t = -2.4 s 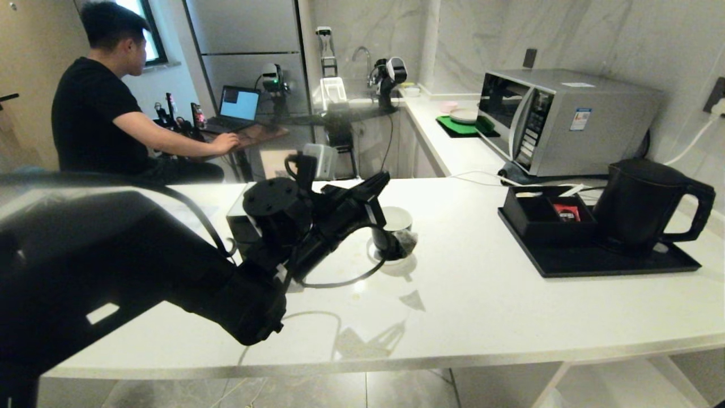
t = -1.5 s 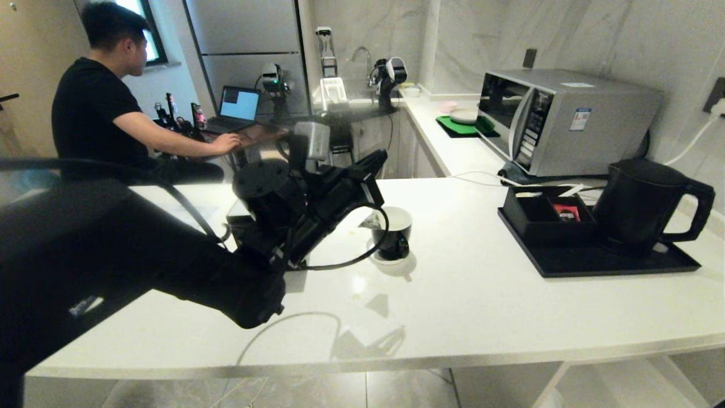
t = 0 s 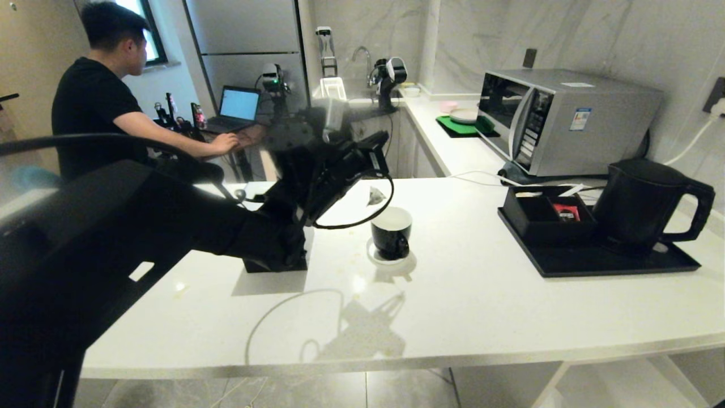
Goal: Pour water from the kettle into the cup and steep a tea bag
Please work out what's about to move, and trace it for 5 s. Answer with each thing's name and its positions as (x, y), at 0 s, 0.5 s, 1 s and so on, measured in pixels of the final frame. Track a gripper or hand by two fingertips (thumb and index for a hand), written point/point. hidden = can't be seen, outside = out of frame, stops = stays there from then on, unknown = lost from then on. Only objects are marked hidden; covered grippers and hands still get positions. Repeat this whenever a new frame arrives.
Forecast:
pyramid tea bag: (375, 196) (398, 202) (398, 209) (391, 215) (386, 216) (388, 218) (389, 222) (390, 227) hidden hidden (391, 224)
person's right hand: (231, 137)/(239, 139) (231, 137)/(239, 139) (232, 137)/(240, 140) (234, 136)/(242, 139) (204, 94)/(213, 94) (207, 97)/(216, 97) (228, 123)/(237, 125) (228, 124)/(237, 126) (228, 124)/(237, 126) (228, 124)/(237, 126) (237, 123)/(246, 125)
robot's left gripper: (384, 132)/(385, 132) (386, 134)/(388, 134) (389, 144)/(390, 144) (390, 154)/(391, 154) (390, 159)/(391, 159) (390, 161)/(391, 161) (390, 164)/(391, 164) (390, 173)/(391, 173) (389, 192)/(390, 192) (389, 196)/(390, 197) (391, 173)/(392, 173)

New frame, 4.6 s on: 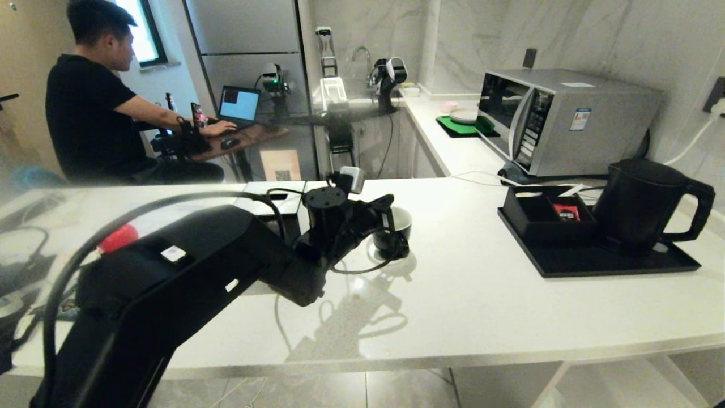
pyramid tea bag: hidden (391, 223) (395, 202) (392, 199) (391, 206) hidden hidden hidden hidden (390, 202) (391, 198)
black smartphone: hidden hidden hidden hidden hidden hidden hidden hidden (127, 114) (152, 117) (151, 117)
person's right hand: (228, 124)/(237, 126) (239, 122)/(248, 125) (240, 123)/(249, 125) (237, 123)/(246, 126) (216, 114)/(225, 113) (87, 172)/(85, 177) (53, 178)/(54, 184) (84, 145)/(97, 147) (121, 119)/(138, 119) (147, 117)/(158, 117) (146, 117)/(156, 118)
person's left hand: outside outside outside outside (201, 104)/(211, 102) (197, 111)/(208, 111) (179, 115)/(190, 116) (155, 116)/(166, 118) (138, 116)/(149, 117) (139, 103)/(147, 104) (136, 101)/(143, 104)
robot's left gripper: (389, 195)/(390, 195) (391, 167)/(392, 167) (394, 138)/(395, 138) (392, 133)/(393, 133) (392, 144)/(393, 144) (388, 170)/(389, 170) (384, 194)/(386, 194) (384, 191)/(385, 191) (386, 169)/(387, 170) (389, 136)/(390, 136) (389, 133)/(391, 133)

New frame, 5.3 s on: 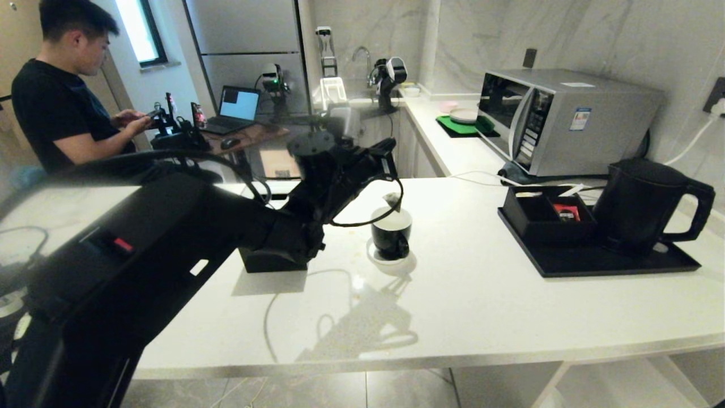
pyramid tea bag: (392, 201) (391, 220) hidden hidden hidden hidden (384, 209) (384, 207) (384, 204) stops
robot's left gripper: (390, 138)/(391, 138) (389, 159)/(390, 159) (384, 188)/(385, 188) (383, 193)/(384, 193) (383, 188)/(384, 188) (382, 170)/(383, 170) (383, 145)/(384, 145) (383, 137)/(384, 137) stops

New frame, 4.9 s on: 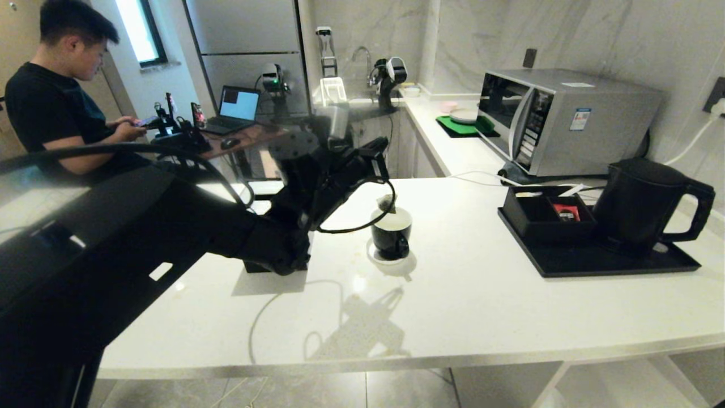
pyramid tea bag: (386, 204) (372, 190) (349, 177) (320, 170) (293, 170) (278, 181) (276, 187) (273, 194) (267, 193) (260, 190) (254, 187)
person's left hand: (127, 118)/(137, 120) (127, 119)/(137, 121) (127, 118)/(136, 121) (127, 118)/(136, 121) (127, 119)/(137, 121) outside outside (149, 90)/(160, 85) outside outside outside
robot's left gripper: (382, 138)/(383, 138) (368, 128)/(369, 128) (339, 112)/(340, 111) (301, 97)/(302, 97) (282, 106)/(283, 105) (265, 110)/(266, 109) (249, 128)/(250, 128) (241, 140)/(242, 140) (239, 124)/(240, 124) stops

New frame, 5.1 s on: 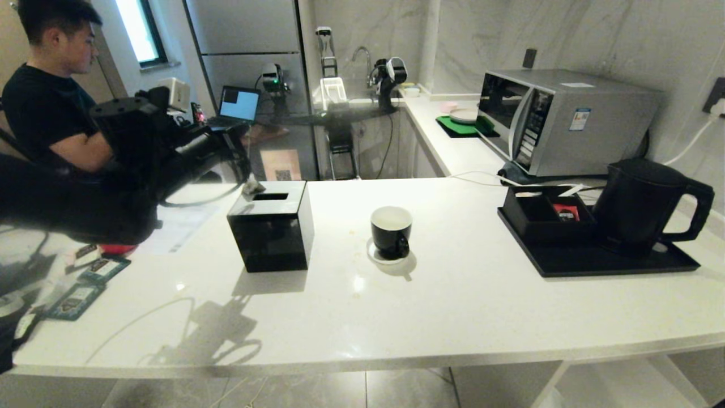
pyramid tea bag: (253, 187) (254, 184) (259, 183) (269, 188) (272, 189) (273, 189) (273, 189) (273, 189) (263, 189) (266, 195) (260, 195)
person's right hand: outside outside (187, 105)/(198, 109) (182, 106)/(193, 110) (146, 110)/(157, 113) (138, 124)/(151, 127) (135, 121)/(145, 125) outside outside outside outside
person's left hand: outside outside (182, 97)/(191, 94) (180, 104)/(189, 101) (141, 109)/(152, 107) (133, 118)/(143, 120) (131, 118)/(142, 120) outside outside outside outside
robot's left gripper: (243, 124)/(244, 124) (241, 118)/(242, 118) (240, 117)/(241, 117) (242, 135)/(243, 135) (245, 150)/(246, 150) (249, 158)/(250, 158) (247, 157)/(248, 157) (243, 159)/(244, 159) (239, 132)/(240, 132) (240, 126)/(241, 126) (243, 128)/(244, 127)

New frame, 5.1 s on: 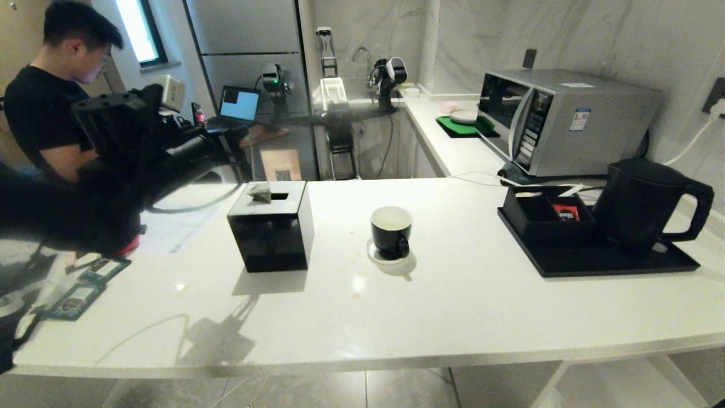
pyramid tea bag: (259, 195) (268, 185) (270, 189) (274, 194) (274, 194) (276, 193) (279, 193) (278, 193) (277, 194) (275, 194) (271, 194)
robot's left gripper: (243, 128)/(244, 128) (247, 115)/(248, 114) (253, 125)/(254, 125) (254, 142)/(255, 142) (254, 149)/(255, 149) (257, 127)/(258, 126) (272, 126)/(273, 126) (252, 143)/(253, 143) (243, 147)/(244, 146) (223, 144)/(224, 144) (220, 144)/(221, 144)

